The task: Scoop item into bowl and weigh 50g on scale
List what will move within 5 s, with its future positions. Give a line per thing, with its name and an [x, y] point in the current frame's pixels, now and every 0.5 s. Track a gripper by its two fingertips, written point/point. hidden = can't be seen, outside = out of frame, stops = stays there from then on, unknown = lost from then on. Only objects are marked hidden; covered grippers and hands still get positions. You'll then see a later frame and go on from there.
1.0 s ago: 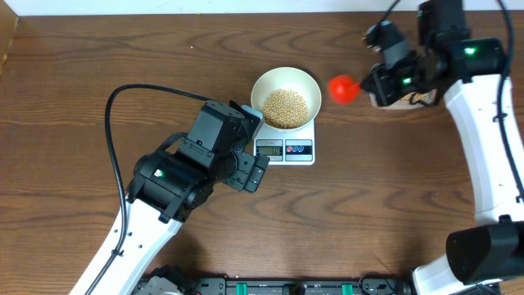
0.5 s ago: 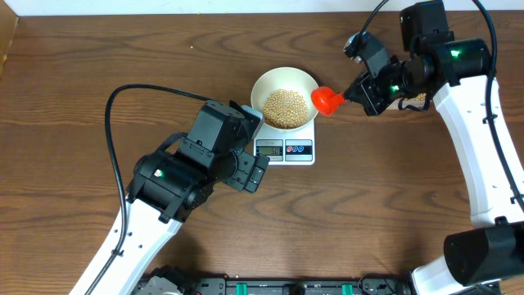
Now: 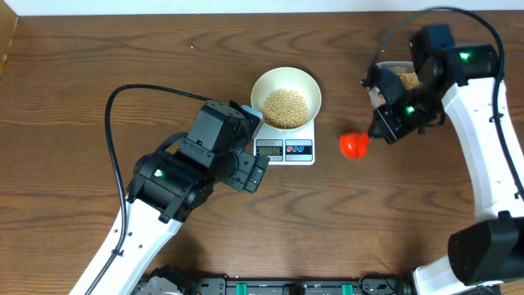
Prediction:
red measuring scoop: [365, 140] [368, 166] [379, 169] [389, 172] [398, 173] stops
robot's right gripper: [372, 136]/[372, 136] [378, 157]/[379, 157] [376, 162]/[392, 160] [384, 163]/[413, 162] [396, 172]/[440, 167] [386, 131]/[430, 132] [379, 102]/[424, 99] [380, 108]/[426, 106] [384, 141]/[429, 138] [385, 160]/[429, 157] [388, 165]/[433, 163]

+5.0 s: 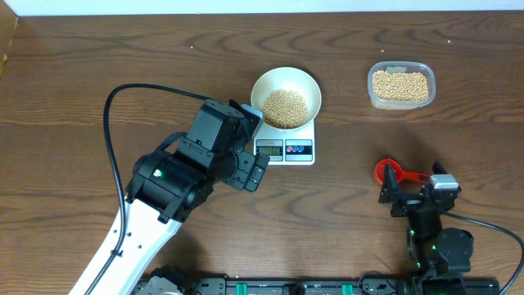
robot's left gripper: [226, 140]/[263, 161] [226, 140]/[263, 161] [226, 140]/[263, 161] [226, 140]/[263, 161] [224, 144]/[261, 165] [229, 128]/[269, 151] [216, 123]/[256, 139] [197, 161]/[237, 176] [181, 164]/[221, 172] [164, 166]/[205, 167] [164, 166]/[204, 167]

